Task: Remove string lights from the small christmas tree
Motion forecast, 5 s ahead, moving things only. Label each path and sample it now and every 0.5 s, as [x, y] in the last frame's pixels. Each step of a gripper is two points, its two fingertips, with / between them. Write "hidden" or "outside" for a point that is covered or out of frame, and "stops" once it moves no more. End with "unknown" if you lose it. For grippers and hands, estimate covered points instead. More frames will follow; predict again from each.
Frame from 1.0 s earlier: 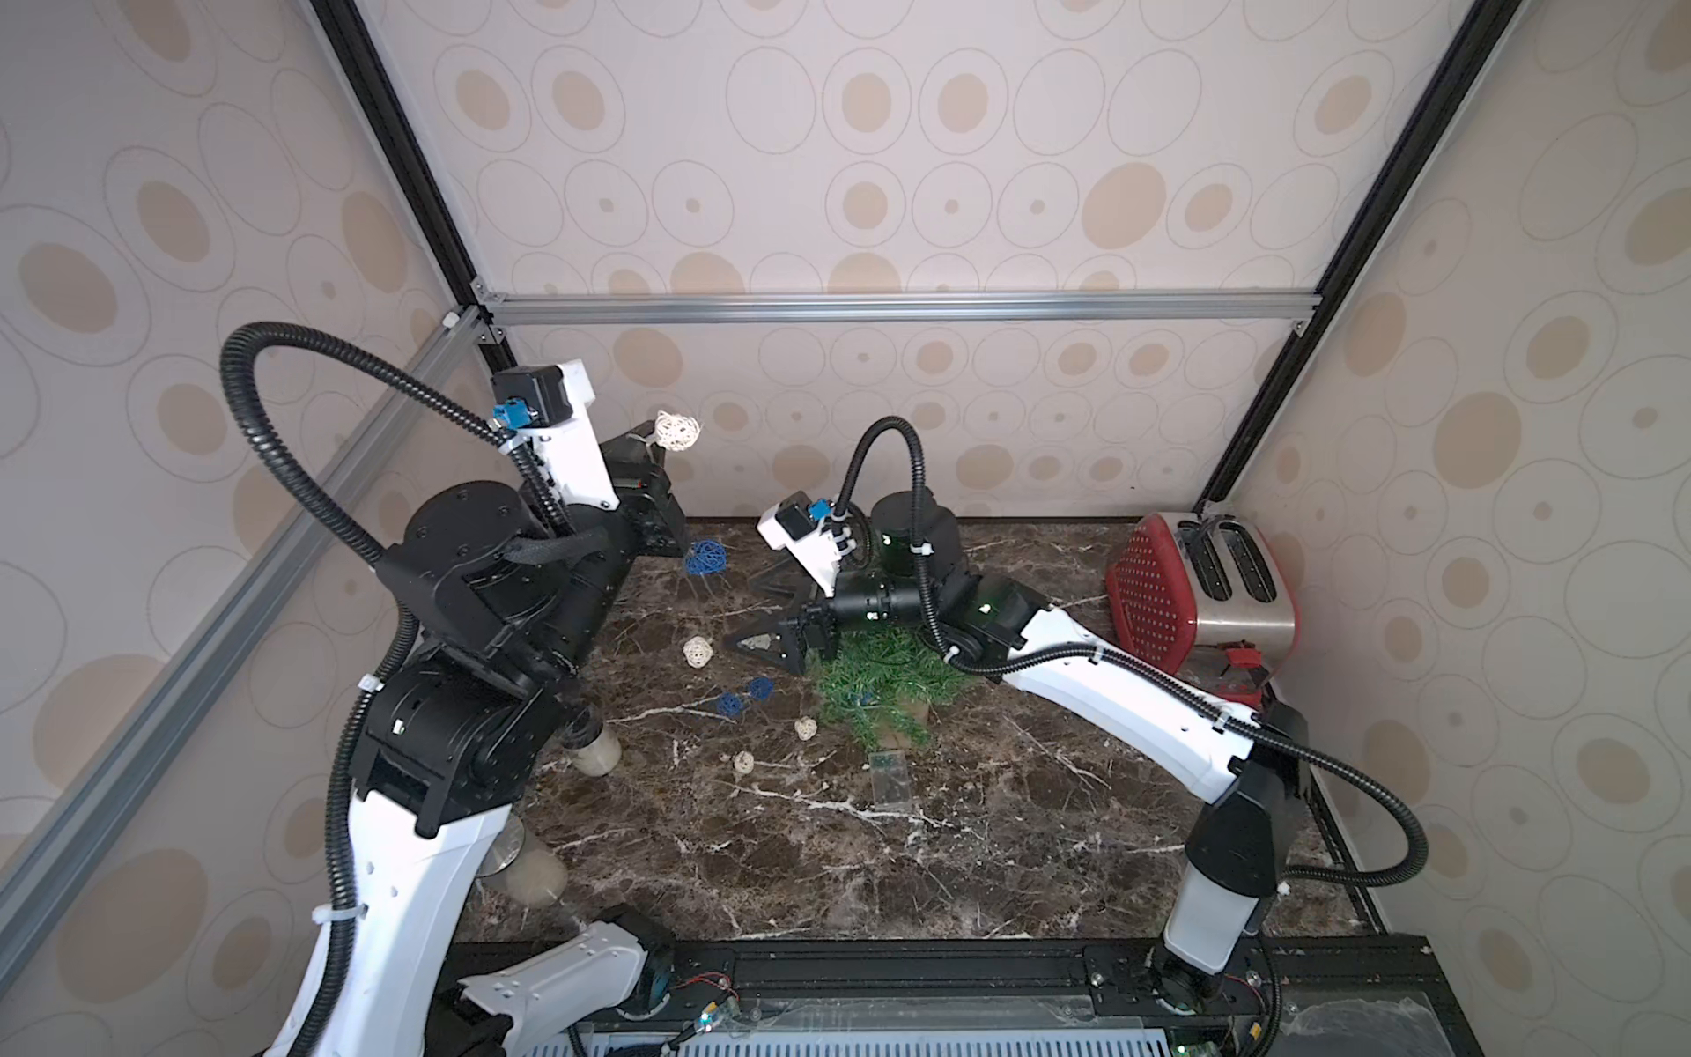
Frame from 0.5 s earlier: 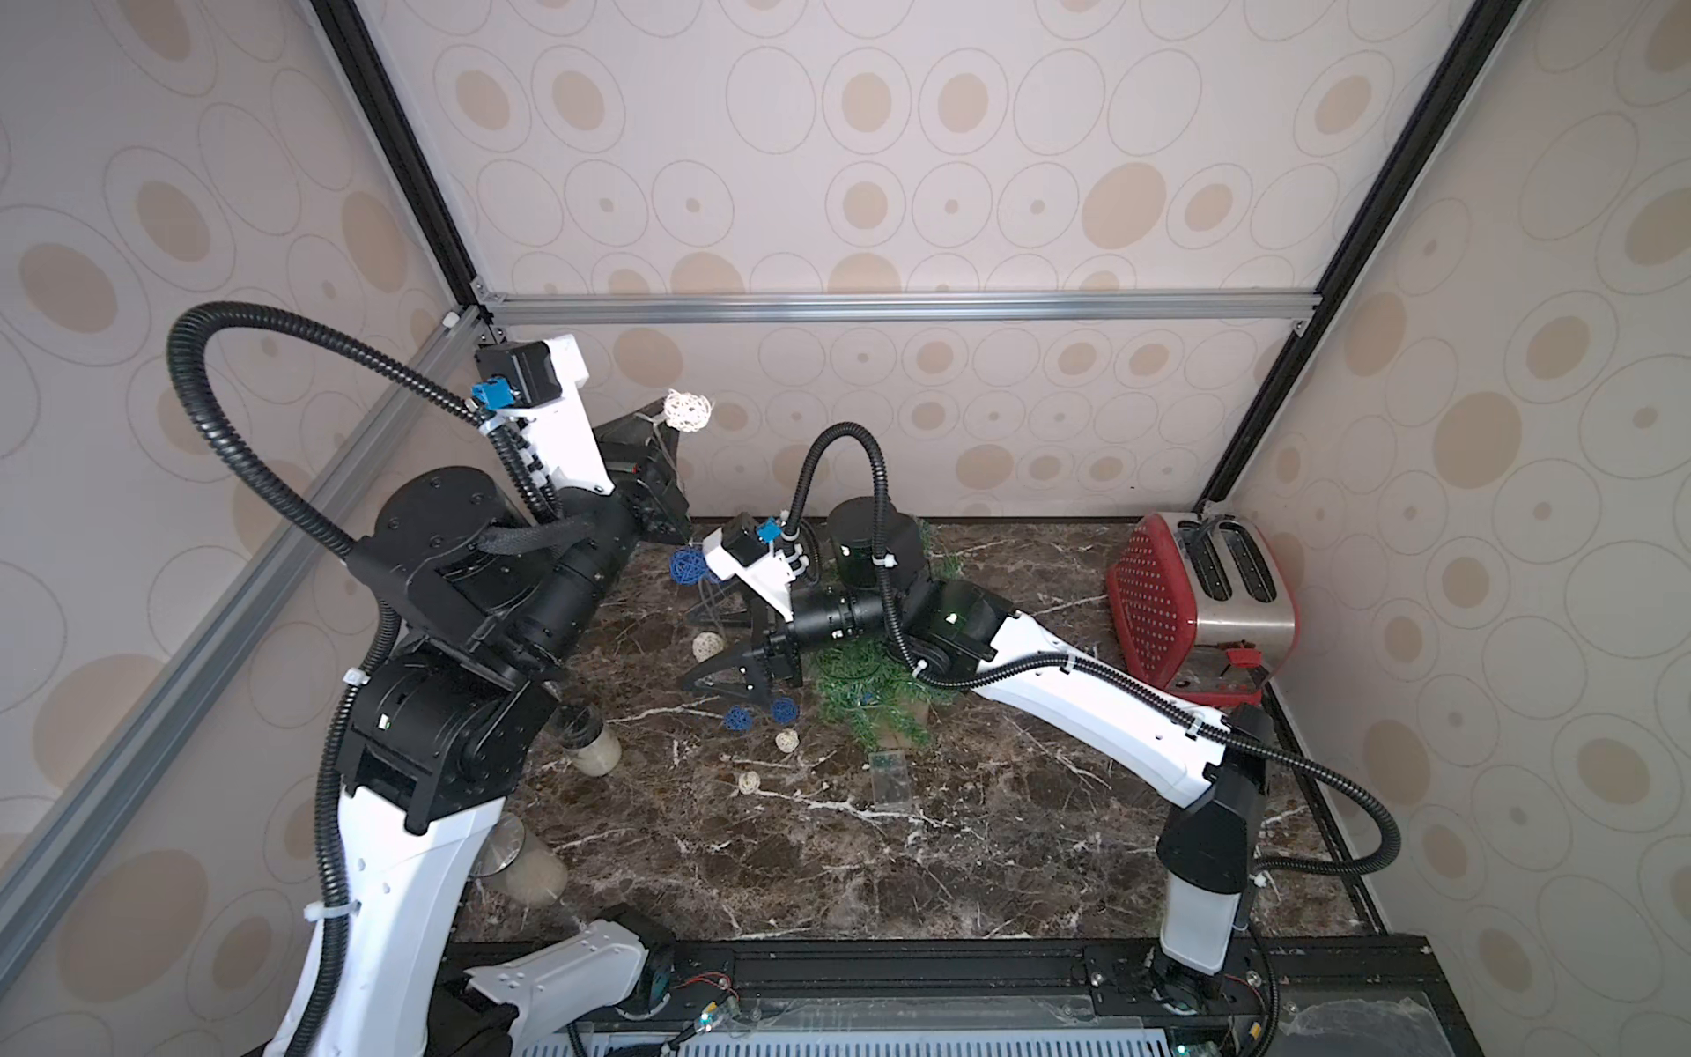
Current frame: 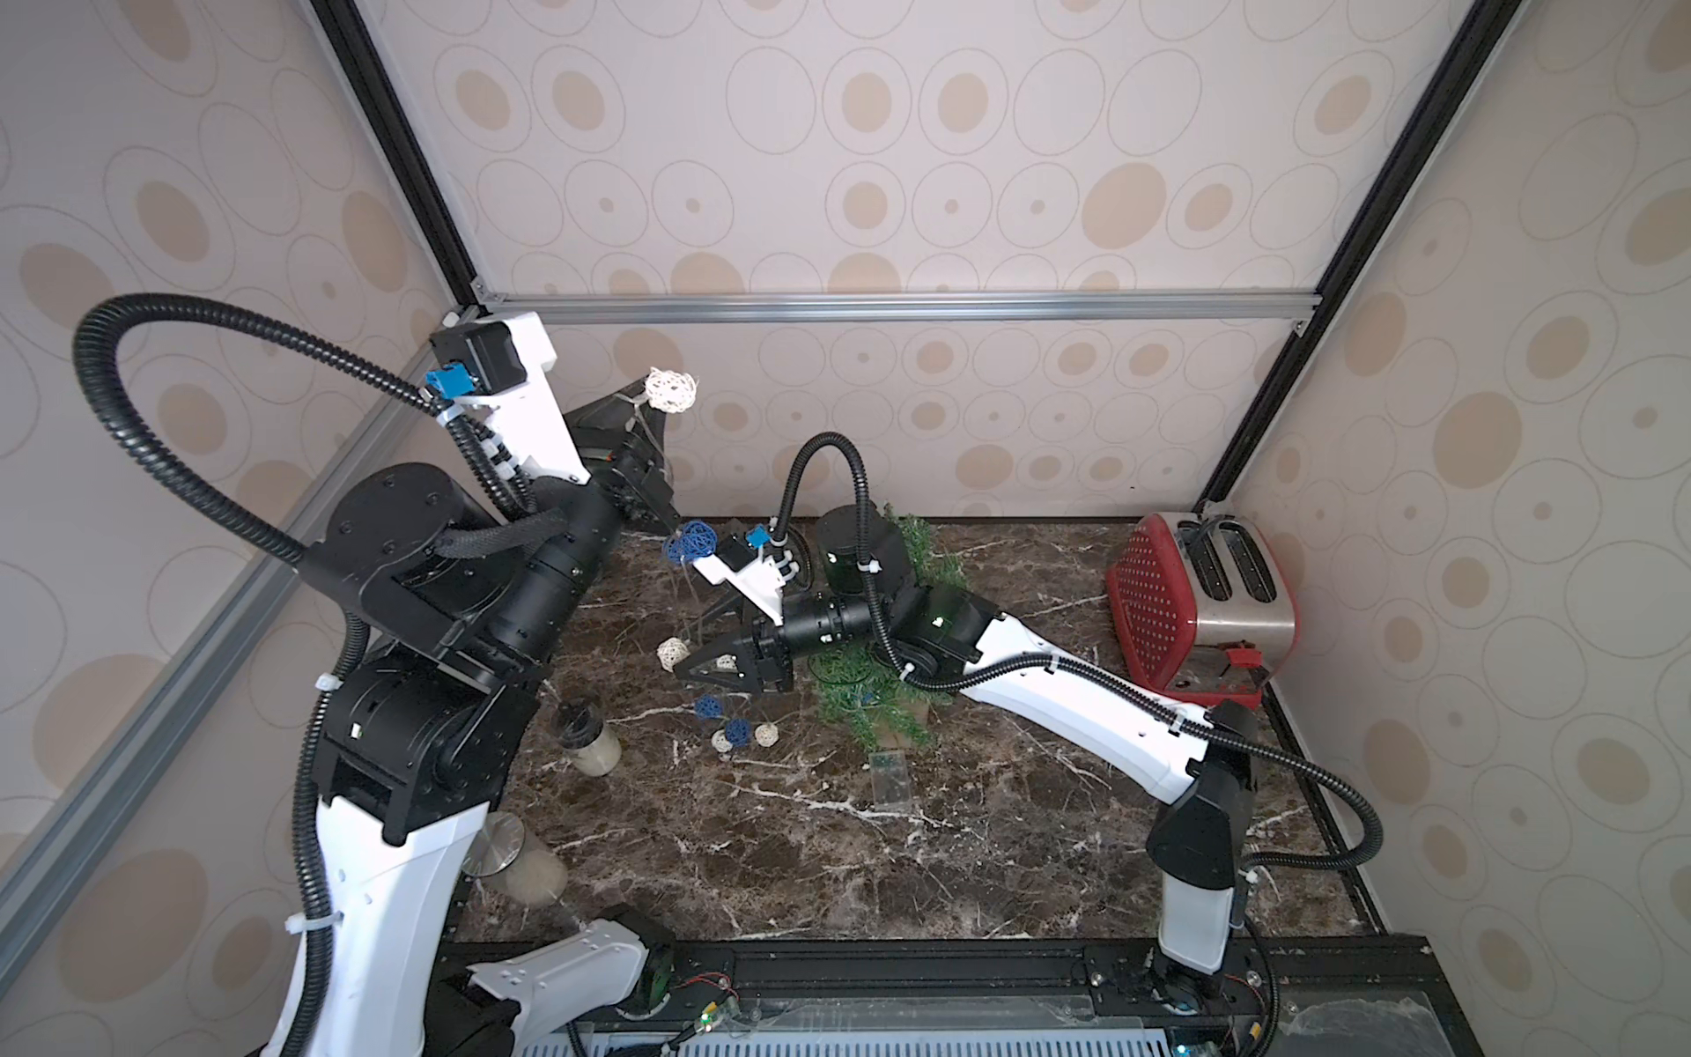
blue and white ball string lights: [716, 629] [732, 618] [727, 616] [745, 618] [803, 653] [832, 666] [988, 637] [1087, 623] [1095, 651] [989, 753] [986, 801]
robot's left gripper: [666, 383]/[670, 383] [698, 382]/[701, 382] [676, 383]/[679, 383] [587, 421]/[694, 410] [598, 436]/[703, 435] [583, 450]/[690, 442] [601, 457]/[706, 449] [609, 453]/[714, 446] [618, 455]/[720, 448] [623, 465]/[724, 457] [632, 472]/[730, 464]
robot's right gripper: [675, 671]/[680, 640] [667, 650]/[677, 616] [673, 617]/[674, 614] [713, 575]/[714, 572] [775, 562]/[777, 560] [823, 582]/[825, 579] [1001, 545]/[1003, 542] [1140, 489]/[1144, 487] [1118, 517]/[1122, 516] [996, 711]/[998, 710] [963, 742]/[974, 740]

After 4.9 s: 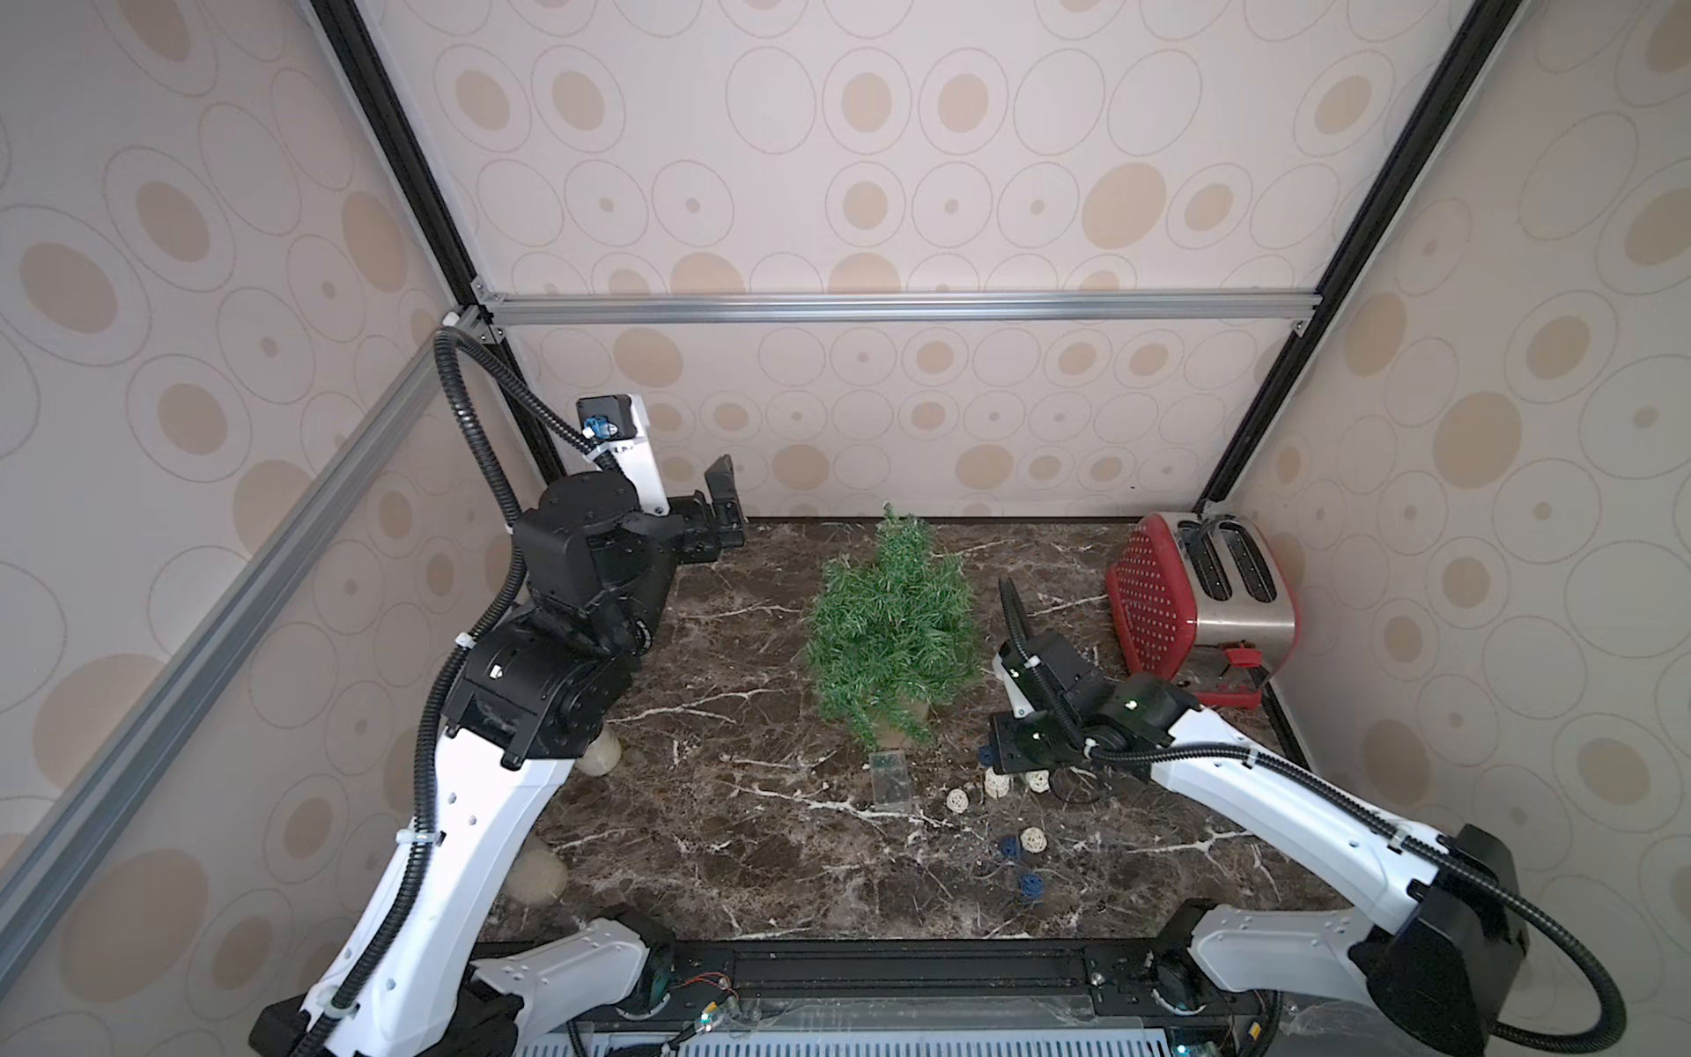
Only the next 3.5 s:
robot's left gripper: [627, 470]/[726, 461] [625, 483]/[720, 470] [596, 573]/[672, 552] [605, 645]/[671, 637] [608, 685]/[674, 673] stops
robot's right gripper: [994, 748]/[997, 747] [951, 730]/[1013, 723] [1020, 605]/[1089, 623] [1027, 574]/[1097, 594] [1035, 578]/[1104, 598] [1067, 631]/[1136, 641] [1074, 677]/[1140, 679] [1071, 667]/[1136, 668]

